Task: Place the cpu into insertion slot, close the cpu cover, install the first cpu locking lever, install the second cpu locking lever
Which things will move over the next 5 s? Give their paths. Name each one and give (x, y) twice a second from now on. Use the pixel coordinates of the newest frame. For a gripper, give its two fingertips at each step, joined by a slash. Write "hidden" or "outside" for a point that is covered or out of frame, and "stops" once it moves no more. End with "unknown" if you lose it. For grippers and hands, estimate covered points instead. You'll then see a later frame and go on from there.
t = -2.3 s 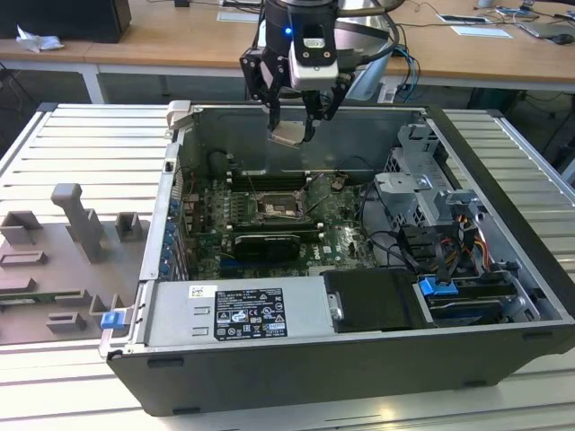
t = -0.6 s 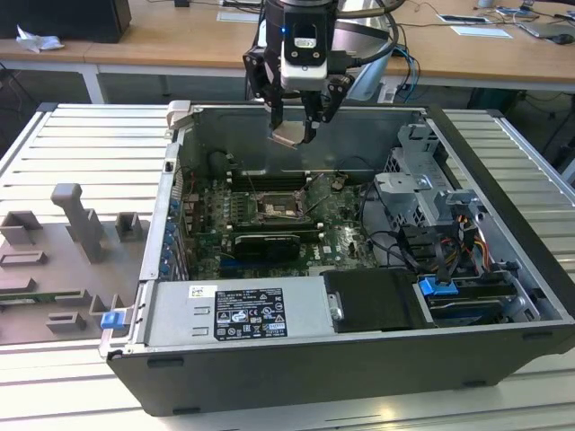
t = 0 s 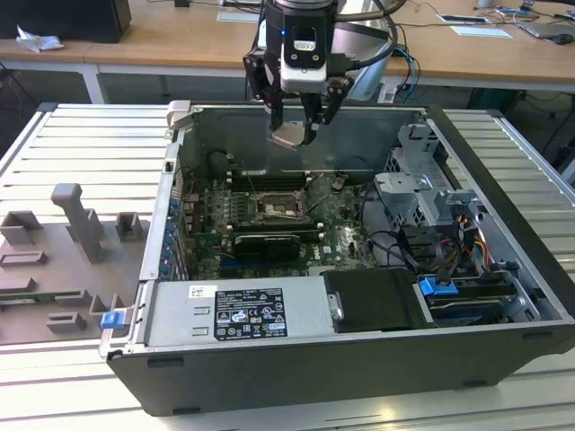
gripper: (307, 143)/(279, 132) (307, 144)/(279, 133) (307, 145)/(279, 134) (307, 146)/(280, 134) (307, 147)/(281, 134) (307, 148)/(282, 135) (307, 150)/(283, 135) (307, 151)/(284, 136) stops

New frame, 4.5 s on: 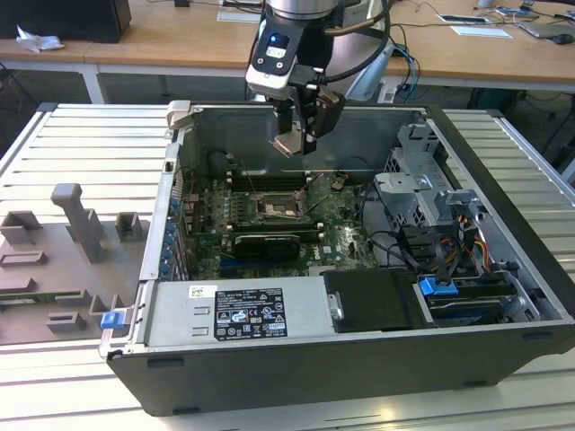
gripper: (306, 154)/(286, 138) (306, 155)/(287, 138) (306, 156)/(288, 139) (305, 157)/(289, 139) (305, 158)/(290, 140) (305, 159)/(291, 141) (304, 160)/(292, 141) (304, 161)/(293, 142) (303, 162)/(294, 142) (303, 163)/(295, 144) (302, 167)/(296, 147)

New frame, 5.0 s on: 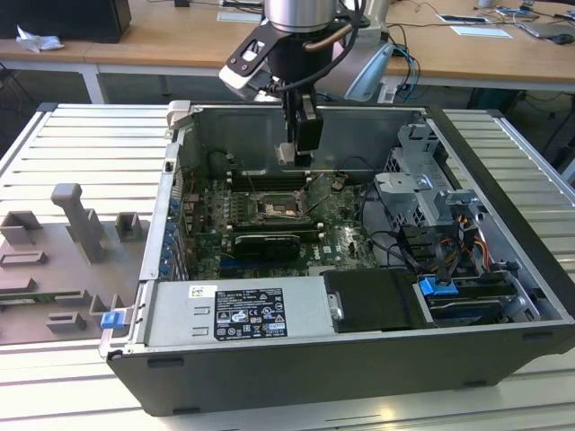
silver CPU chip: (292, 154) (292, 156) (291, 159) (291, 162) (290, 165) (290, 170) (289, 174) (289, 177) (289, 179) (289, 182) (288, 185)
gripper: (302, 167)/(296, 147) (301, 171)/(295, 152) (301, 175)/(295, 155) (301, 176)/(295, 157) (300, 179)/(294, 160) (300, 183)/(294, 163) (299, 187)/(294, 168) (299, 191)/(293, 171) (297, 195)/(294, 175) stops

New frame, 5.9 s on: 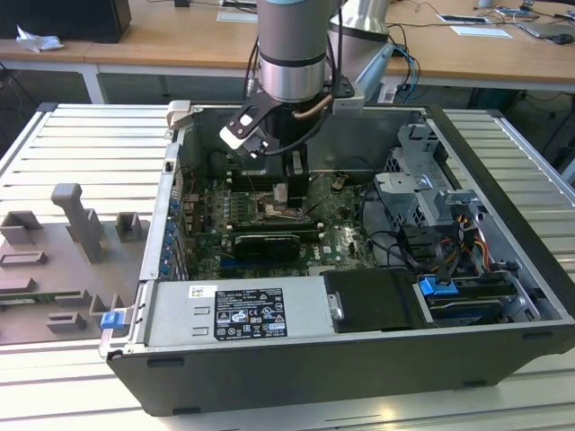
silver CPU chip: (287, 192) (284, 196) (282, 199) (280, 200) stops
gripper: (295, 207)/(292, 187) (290, 211)/(287, 191) (289, 211)/(286, 192) (287, 214)/(284, 195) (286, 214)/(282, 195) stops

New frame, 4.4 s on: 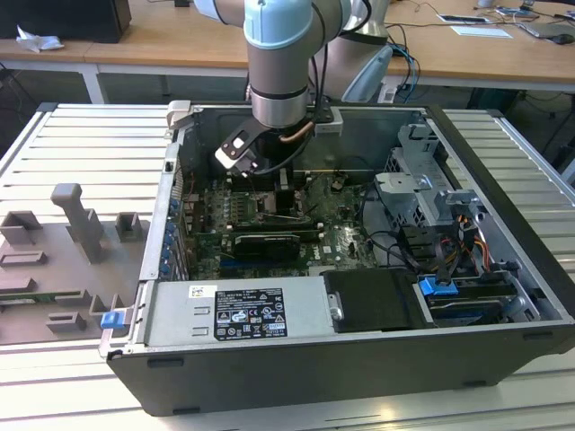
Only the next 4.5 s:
gripper: (283, 217)/(281, 198) (284, 217)/(281, 198) (284, 217)/(281, 199) (284, 218)/(282, 200) (284, 219)/(282, 200) (284, 219)/(282, 200) (284, 219)/(282, 198) (285, 217)/(282, 196) (285, 213)/(282, 196) (283, 205)/(283, 202)

